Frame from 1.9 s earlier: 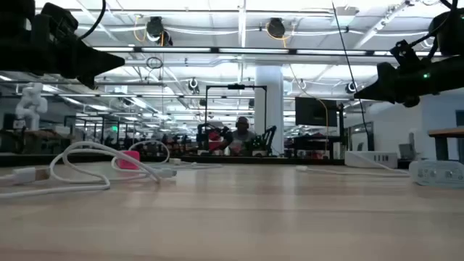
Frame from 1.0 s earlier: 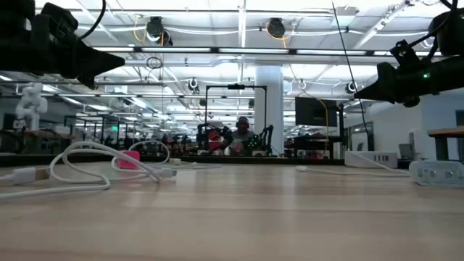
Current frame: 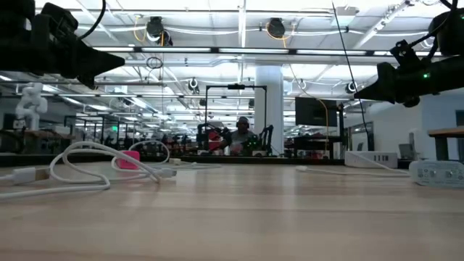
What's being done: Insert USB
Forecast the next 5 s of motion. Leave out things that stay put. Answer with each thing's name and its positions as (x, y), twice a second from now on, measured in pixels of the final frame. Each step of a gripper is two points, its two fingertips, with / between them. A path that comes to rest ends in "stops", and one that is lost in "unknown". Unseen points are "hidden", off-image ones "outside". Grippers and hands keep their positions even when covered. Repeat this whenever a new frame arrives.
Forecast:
pink USB charger: (128, 160) (128, 160) (128, 160) (128, 160) (128, 160) (130, 160) (134, 160) (138, 160) (144, 158) (151, 156) (167, 145)
robot's left gripper: (123, 58)/(123, 58) outside (154, 81)/(154, 79) (138, 119)/(130, 121) (129, 134)/(116, 137) (131, 143)/(118, 146) (159, 123)/(149, 126) (153, 128)/(134, 133) (152, 141)/(130, 145) (152, 157)/(130, 160) (179, 138)/(168, 142)

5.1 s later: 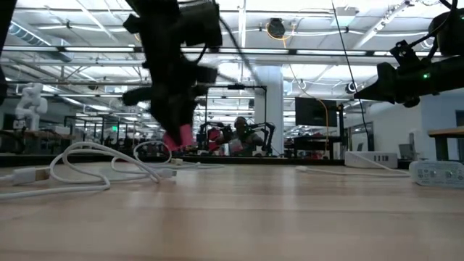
pink USB charger: (178, 137) (244, 62) (247, 60) (250, 47) (252, 34) (253, 34) (251, 33) stops
robot's left gripper: (195, 125)/(187, 128) (253, 53)/(254, 45) (252, 50)/(255, 41) (254, 40)/(257, 31) (255, 22)/(258, 12) (257, 24)/(259, 14) (257, 23)/(259, 13) (256, 20)/(259, 10) (257, 18)/(259, 8) stops
robot's right gripper: (353, 98)/(353, 98) (353, 98)/(353, 98) (352, 87)/(352, 87) (348, 49)/(348, 49) (326, 41)/(324, 52) (262, 42)/(263, 54) (258, 32)/(259, 47) (259, 36)/(261, 52) (254, 26)/(256, 45) (245, 21)/(248, 41) (242, 32)/(244, 40)

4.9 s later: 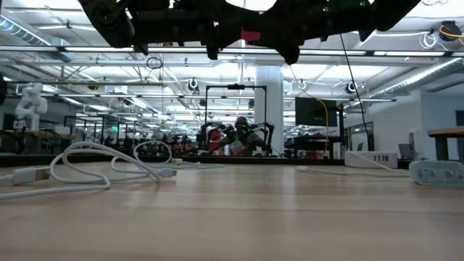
pink USB charger: (251, 30) (251, 32) (259, 37) (267, 38) (275, 38) (277, 37) (279, 39) (282, 44) (279, 43) (263, 32) (239, 32)
white power strip: hidden hidden hidden hidden hidden hidden (47, 162) (129, 162) (154, 162) (120, 162) (120, 162)
thick white USB cable: (86, 170) (86, 170) (86, 170) (86, 170) (86, 170) (86, 170) (124, 170) (196, 168) (222, 167) stops
thin white USB cable: (162, 159) (162, 159) (162, 159) (162, 159) (162, 159) (162, 159) (164, 159) (170, 159) (178, 159) stops
robot's left gripper: (257, 17)/(259, 6) (257, 18)/(259, 3) (235, 5)/outside (130, 60)/(130, 60) outside outside (80, 150)/(80, 150) (180, 156)/(180, 156) (213, 98)/(213, 98) (213, 18)/(213, 17) (224, 23)/(226, 8)
robot's right gripper: (242, 30)/(244, 41) (243, 36)/(244, 43) (253, 41)/(254, 48) (270, 49)/(271, 54) (272, 46)/(272, 52) (273, 42)/(272, 49) (275, 46)/(274, 53) (280, 53)/(278, 60) (279, 51)/(277, 58) (254, 37)/(253, 45) (229, 36)/(228, 45)

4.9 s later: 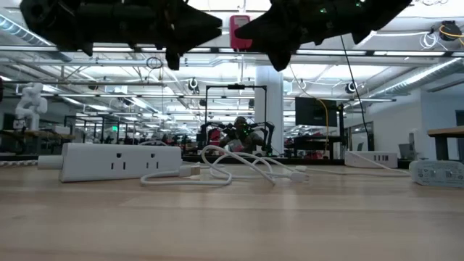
pink USB charger: (241, 32) (233, 33) (233, 33) (234, 32) (229, 27) (206, 27) (171, 59) (130, 89) (111, 106) (113, 117) (116, 120)
robot's left gripper: (222, 24)/(223, 13) (224, 27)/(227, 7) (237, 26)/(241, 7) (240, 22)/(243, 9) (237, 16)/(241, 3) (207, 4)/outside (172, 53)/(179, 44) (130, 62)/(134, 51) (118, 94)/(124, 87) (116, 108)/(122, 103) (116, 124)/(122, 121)
robot's right gripper: (233, 36)/(232, 45) (228, 36)/(227, 45) (227, 35)/(227, 44) (228, 35)/(227, 45) (227, 33)/(227, 45) (240, 11)/(240, 25) (240, 21)/(241, 36) (241, 15)/(242, 31) stops

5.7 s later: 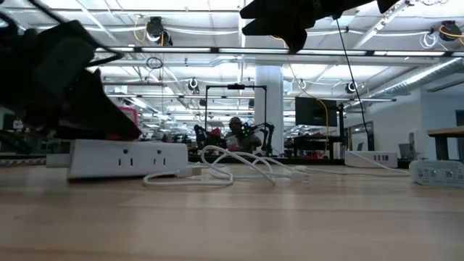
pink USB charger: (121, 125) (115, 124) (117, 124) (119, 125) (112, 125) stops
white power strip: (127, 159) (121, 162) (119, 163) (120, 163) (113, 162) stops
robot's left gripper: (122, 141)/(136, 135) (138, 62)/(144, 44) (140, 102)/(141, 101) (139, 121)/(139, 121) (139, 88)/(139, 88) (143, 76)/(144, 75) (148, 66)/(148, 65) stops
robot's right gripper: (240, 17)/(243, 32) (240, 16)/(242, 32) (243, 28)/(244, 33) (247, 38)/(247, 39) (288, 43)/(286, 50) outside outside outside outside outside outside

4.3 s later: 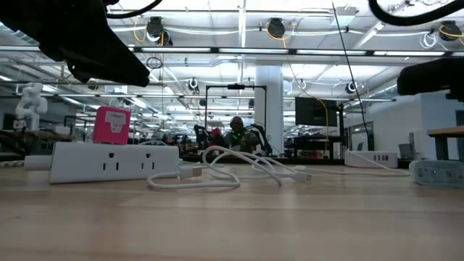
pink USB charger: (112, 125) (112, 125) (112, 125) (111, 126) (110, 126) (105, 128) (104, 128) (103, 128) (98, 128) stops
white power strip: (113, 162) (113, 162) (113, 162) (113, 162) (112, 162) (108, 162) (107, 162) (106, 162) (101, 161) stops
black USB charger: hidden hidden (369, 146) (254, 112) (151, 87) (136, 112) (137, 115) (136, 114) (131, 119) (128, 124) (129, 126)
robot's left gripper: (148, 71)/(148, 63) (148, 70)/(148, 63) (146, 63)/(146, 62) (122, 57)/(122, 57) (109, 99)/(109, 99) (104, 104)/(104, 104) (103, 106)/(103, 106) (106, 103)/(106, 103) (103, 100)/(103, 100) (104, 98)/(104, 98) (105, 96)/(105, 96)
robot's right gripper: outside outside (325, 145)/(309, 140) (175, 64)/(171, 70) (144, 77)/(141, 83) (129, 105)/(127, 109) (131, 103)/(130, 107) (124, 104)/(123, 108) (121, 113)/(119, 118) (125, 130)/(123, 135) (127, 135)/(125, 141)

